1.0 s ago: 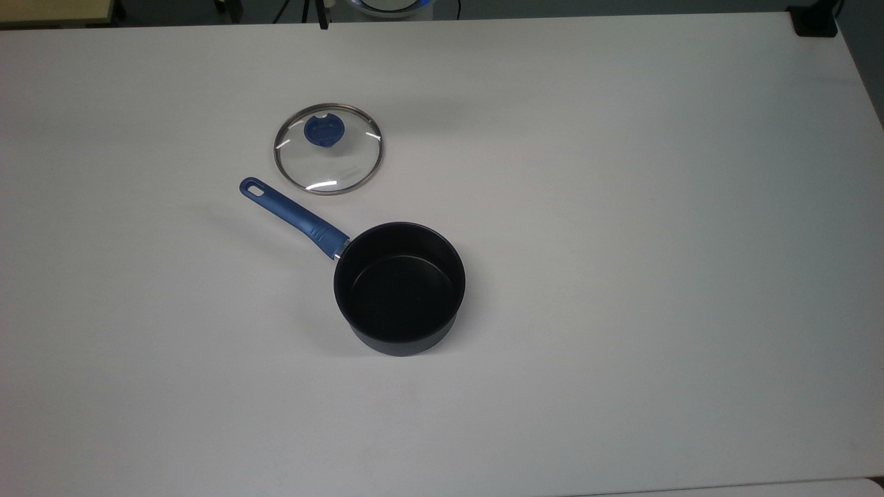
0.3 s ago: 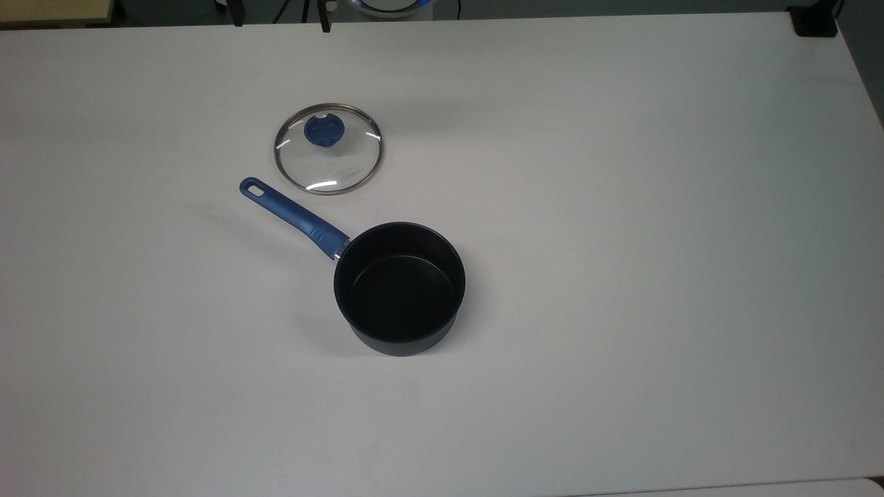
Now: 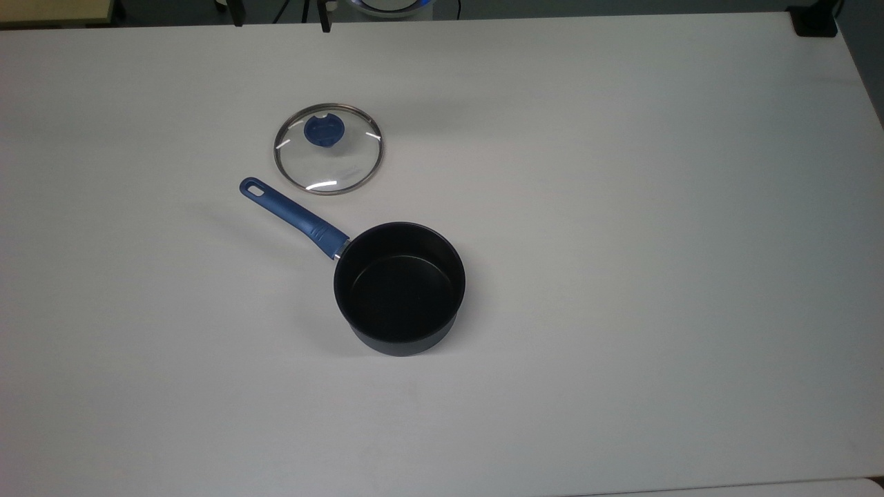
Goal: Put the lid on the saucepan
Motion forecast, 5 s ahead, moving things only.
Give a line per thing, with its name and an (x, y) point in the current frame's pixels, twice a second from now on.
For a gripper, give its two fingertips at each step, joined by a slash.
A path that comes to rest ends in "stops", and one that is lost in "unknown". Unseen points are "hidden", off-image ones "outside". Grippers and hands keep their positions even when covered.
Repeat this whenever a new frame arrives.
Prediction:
glass lid with blue knob: (329, 148) (329, 148) (329, 148) (329, 148) (329, 148) (336, 146) (337, 123) (379, 214) (390, 252) (399, 271) (403, 272)
robot gripper: (239, 25)/(326, 30) (238, 27)/(324, 31) (229, 45)/(311, 42) (266, 110)/(334, 105) (297, 138)/(359, 133) (310, 142)/(349, 138) (304, 113)/(348, 112) (345, 194)/(390, 205) (361, 231)/(406, 244) (372, 253)/(416, 266) (360, 244)/(412, 261)

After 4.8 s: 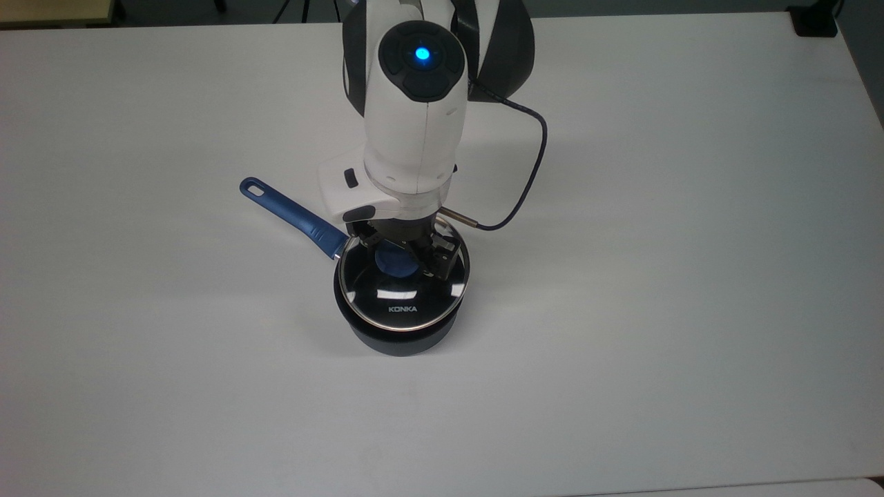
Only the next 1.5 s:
robot gripper: (376, 257)/(420, 268) (341, 229)/(403, 253) (305, 193)/(383, 229) (235, 30)/(319, 66)

